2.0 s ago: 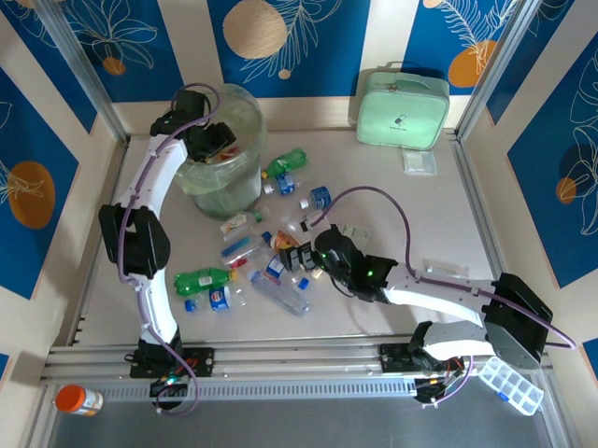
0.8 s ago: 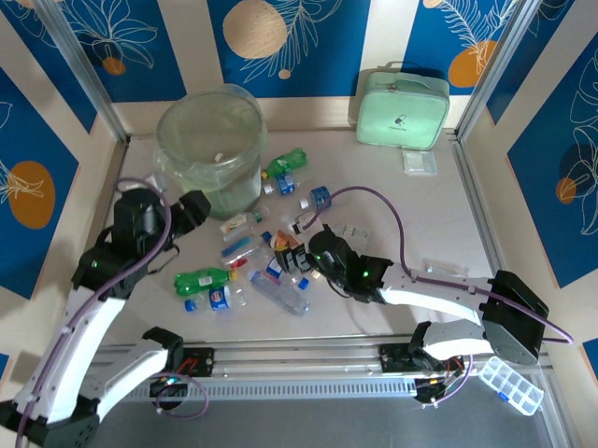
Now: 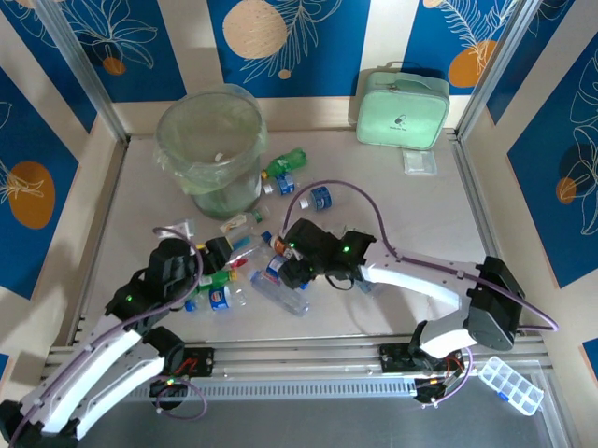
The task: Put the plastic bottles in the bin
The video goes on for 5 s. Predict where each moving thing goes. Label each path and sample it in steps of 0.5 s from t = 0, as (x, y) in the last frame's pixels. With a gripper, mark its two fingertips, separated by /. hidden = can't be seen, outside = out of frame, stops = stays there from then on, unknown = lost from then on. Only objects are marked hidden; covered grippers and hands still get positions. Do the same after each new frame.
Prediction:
robot's left gripper: (204, 246)/(225, 240) (188, 245)/(209, 239) (187, 245)/(207, 238) (183, 245)/(204, 237) (191, 245)/(215, 241) (218, 258)/(237, 260) (241, 257)/(250, 260) (242, 256)/(248, 262) (252, 257)/(258, 261) stops
robot's right gripper: (288, 272)/(308, 255) (292, 311)/(309, 291) (290, 316)/(306, 297) (292, 311)/(302, 298) (297, 310)/(306, 297) (297, 307)/(305, 294) (297, 311)/(304, 297) (296, 307)/(303, 294) (294, 307)/(302, 294) (287, 306)/(295, 294) (285, 307)/(295, 289)

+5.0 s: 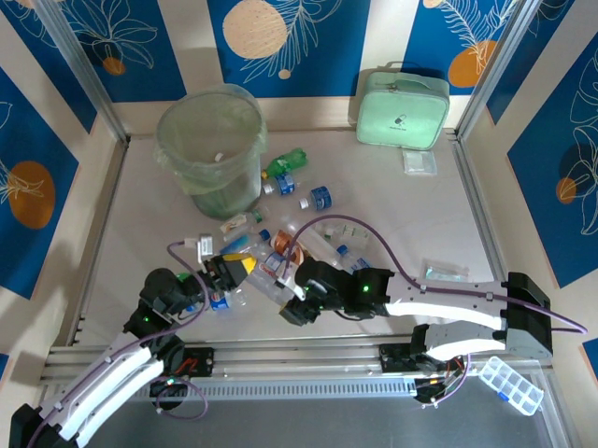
clear unlabelled bottle with white cap: (272, 285) (259, 254) (246, 224) (234, 194) (227, 177) (221, 160) (215, 143) (215, 168) stops
robot's left gripper: (251, 256)/(254, 259) (243, 249)/(246, 252) (215, 221)/(222, 222) (201, 167)/(211, 165) (182, 90)/(191, 84) (186, 112)/(193, 105) (206, 138)/(213, 132) (204, 142)/(225, 127) (199, 122)/(222, 108) (224, 175)/(250, 170) (228, 234)/(255, 235)
robot's right gripper: (285, 307)/(295, 289) (284, 298)/(305, 268) (278, 275)/(301, 247) (272, 277)/(293, 254) (263, 288)/(282, 263) (310, 242)/(339, 228) (310, 245)/(338, 232) (309, 246)/(337, 233) stops

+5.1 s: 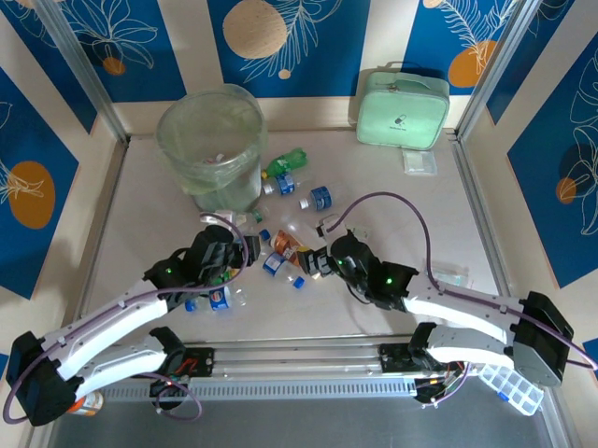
clear bottle with pale blue label and blue cap: hidden hidden (361, 271) (360, 271) (356, 274) (355, 280) (355, 283) (356, 284) (349, 278) (319, 278) (310, 279)
robot's left gripper: (227, 237)/(254, 238) (203, 240)/(231, 236) (215, 243)/(243, 240) (214, 241)/(241, 238) (187, 238)/(211, 233) (193, 240)/(218, 236) (193, 239)/(218, 235) (193, 239)/(218, 235) (204, 238)/(231, 235) (266, 244)/(287, 252) (289, 248)/(298, 256)
robot's right gripper: (304, 248)/(331, 235) (303, 250)/(332, 235) (336, 260)/(371, 254) (349, 267)/(380, 266) (348, 276)/(376, 276) (351, 283)/(371, 283) (352, 293)/(377, 291) (355, 296)/(374, 295) (347, 296)/(364, 292) (322, 296)/(335, 285) (311, 294)/(324, 282)

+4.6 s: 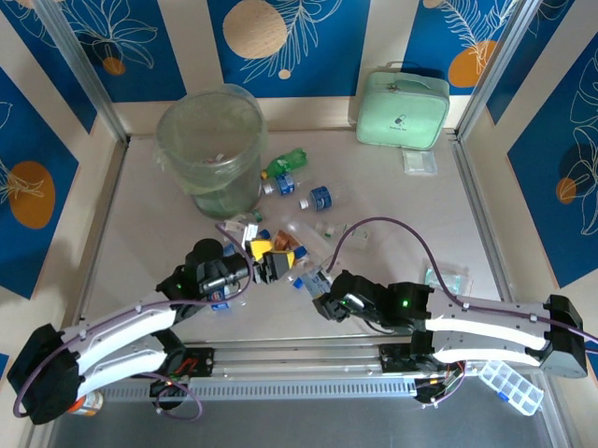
clear bottle with pale blue label and blue cap: (315, 278) (309, 279) (303, 276) (294, 270) (272, 256) (246, 225) (222, 152) (213, 130) (213, 153) (214, 161) (214, 161)
robot's left gripper: (272, 244)/(291, 253) (290, 248)/(298, 256) (291, 250)/(294, 252) (282, 246)/(285, 249) (251, 235)/(256, 238) (220, 222)/(226, 224) (183, 119)/(190, 116) (188, 102)/(194, 98) (204, 142)/(210, 138) (206, 155)/(221, 145) (201, 142)/(220, 129)
robot's right gripper: (319, 296)/(333, 285) (311, 294)/(323, 282) (306, 293)/(319, 281) (297, 291)/(316, 271) (280, 272)/(306, 248) (279, 262)/(305, 240) (283, 262)/(309, 241) (282, 257)/(310, 237) stops

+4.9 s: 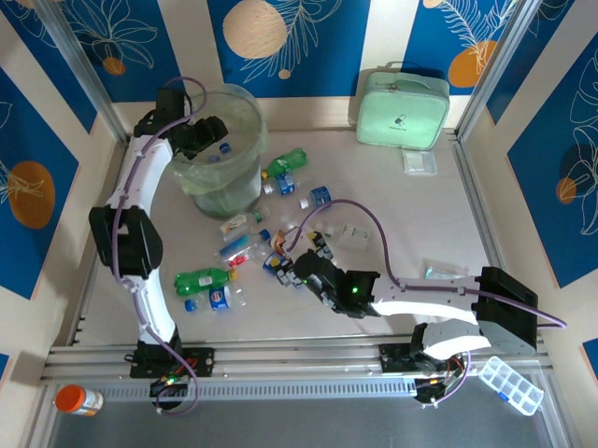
green bottle with yellow cap: (204, 280) (204, 280) (204, 280) (204, 280) (206, 279) (209, 279) (210, 281) (211, 279) (210, 274) (206, 266) (199, 245)
robot's left gripper: (204, 147)/(223, 134) (187, 158)/(207, 144) (162, 244)/(179, 221) (173, 296)/(185, 265) (185, 294)/(194, 266) (192, 292)/(200, 267) (193, 293)/(200, 271) (193, 292)/(200, 272) (191, 276)/(198, 257) (184, 265)/(193, 248) (181, 231)/(196, 222)

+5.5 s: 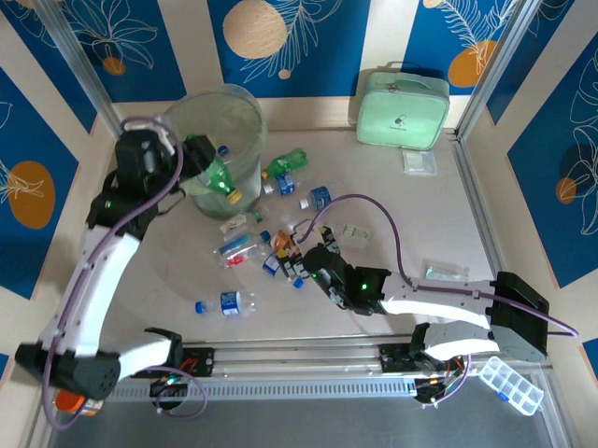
green bottle with yellow cap: (212, 170) (208, 164) (204, 157) (200, 151) (203, 159) (201, 162) stops
robot's left gripper: (190, 154)/(207, 144) (195, 91)/(213, 79) (184, 114)/(205, 108) (181, 139)/(201, 137) (189, 154)/(208, 153) (187, 154)/(216, 150) (185, 135)/(214, 127) (179, 171)/(206, 159) (168, 242)/(192, 226) (152, 271)/(174, 252) (139, 273)/(159, 253)
robot's right gripper: (286, 249)/(315, 231) (284, 252)/(312, 234) (282, 255)/(309, 236) (280, 256)/(307, 237) (280, 256)/(307, 237) (280, 256)/(307, 237) (280, 255)/(308, 235) (281, 253)/(309, 233) (273, 266)/(296, 243) (239, 307)/(250, 274) (227, 321)/(228, 289)

